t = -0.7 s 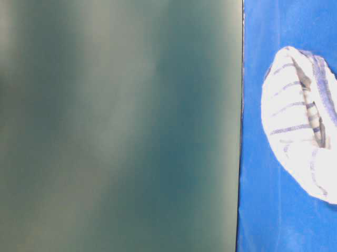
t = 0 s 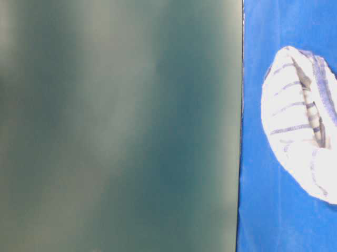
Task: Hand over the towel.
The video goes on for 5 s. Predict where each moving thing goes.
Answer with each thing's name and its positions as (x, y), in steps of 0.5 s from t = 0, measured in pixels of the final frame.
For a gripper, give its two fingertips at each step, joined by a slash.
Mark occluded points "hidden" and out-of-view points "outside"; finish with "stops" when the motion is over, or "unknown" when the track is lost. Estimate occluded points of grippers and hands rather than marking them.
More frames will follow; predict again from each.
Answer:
white towel with blue stripes: (304, 124) (304, 118) (304, 111) (282, 122) (199, 131) (121, 137) (127, 136) (134, 138) (136, 160) (138, 182) (136, 159)
left gripper: outside outside (336, 147)/(336, 160) (273, 151)/(272, 157) (142, 163)/(141, 164) (27, 173)/(25, 169) (29, 171)/(27, 167) (33, 168)/(31, 165) (30, 169)/(28, 166) (27, 170)/(25, 167) (30, 170)/(42, 177)
right gripper: outside outside outside outside outside outside outside (84, 71)/(96, 80) (104, 122)/(110, 123) (125, 173)/(124, 165) (122, 148)/(123, 143)

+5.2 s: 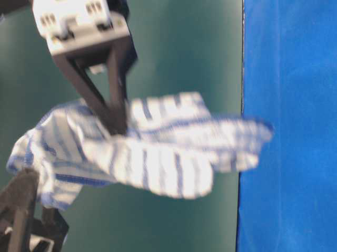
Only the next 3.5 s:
white towel with blue stripes: (136, 148) (125, 82) (159, 67) (232, 95) (304, 123) (307, 128) (306, 131) (304, 134)
left gripper: (32, 169)/(48, 181) (18, 204)/(41, 193) (11, 219)/(37, 198) (10, 217)/(37, 197) (10, 216)/(36, 196) (11, 216)/(38, 196) (14, 216)/(39, 196) (16, 217)/(40, 197)
right gripper: (119, 134)/(121, 130) (95, 66)/(97, 62) (132, 51)/(134, 46) (221, 82)/(223, 75) (310, 113)/(312, 104) (237, 81)/(243, 79) (155, 45)/(164, 50) (73, 9)/(85, 21)

